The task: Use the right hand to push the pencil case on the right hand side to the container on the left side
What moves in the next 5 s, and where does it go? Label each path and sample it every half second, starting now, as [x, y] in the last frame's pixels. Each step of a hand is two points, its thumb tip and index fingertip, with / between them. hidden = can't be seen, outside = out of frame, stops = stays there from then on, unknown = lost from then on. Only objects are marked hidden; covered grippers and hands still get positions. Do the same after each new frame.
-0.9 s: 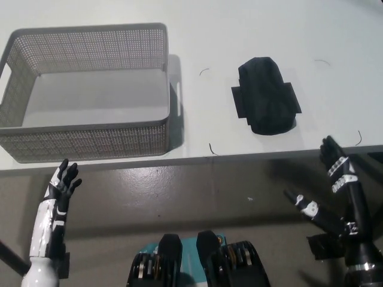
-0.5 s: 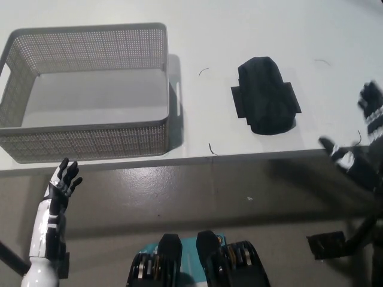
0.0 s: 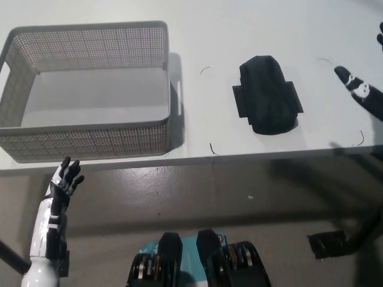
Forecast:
black pencil case: [267, 96] [267, 96] [267, 96] [269, 96] [267, 96] [266, 98] [266, 98] [267, 98] [267, 98] [262, 98] [229, 103]
left robot hand: [57, 189]/[68, 157] [63, 216]/[77, 187] [62, 228]/[77, 199] [47, 239]/[59, 208] [37, 240]/[51, 210] [27, 248]/[41, 217] [25, 250]/[40, 220] [25, 251]/[40, 220] [26, 250]/[40, 219] [27, 247]/[41, 217] [28, 243]/[42, 212]
right robot hand: [336, 69]/[382, 12] [321, 48]/[371, 0] [291, 38]/[331, 2] [253, 39]/[288, 11] [234, 63]/[266, 38] [226, 68]/[256, 46] [235, 65]/[266, 45] [254, 59]/[286, 37] [262, 68]/[291, 45] [256, 78]/[281, 56] [222, 79]/[246, 57]

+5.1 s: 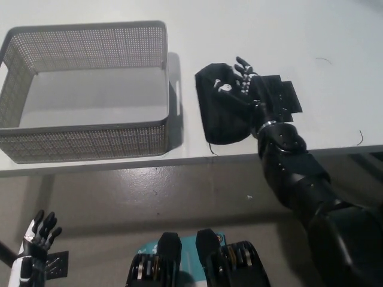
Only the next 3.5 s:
black pencil case: [222, 104] [196, 111] [189, 112] [189, 113] [193, 112] stops
left robot hand: [28, 242]/[42, 210] [28, 240]/[42, 210] [27, 239]/[42, 208] [27, 237]/[42, 206] [28, 237]/[42, 205] [28, 236]/[43, 205] [27, 233]/[41, 202] [23, 231]/[38, 200]
right robot hand: [214, 79]/[238, 57] [185, 85]/[208, 65] [178, 85]/[201, 67] [179, 86]/[203, 62] [188, 80]/[217, 41] [204, 85]/[237, 39] [237, 146]/[274, 93] [267, 195]/[308, 138]

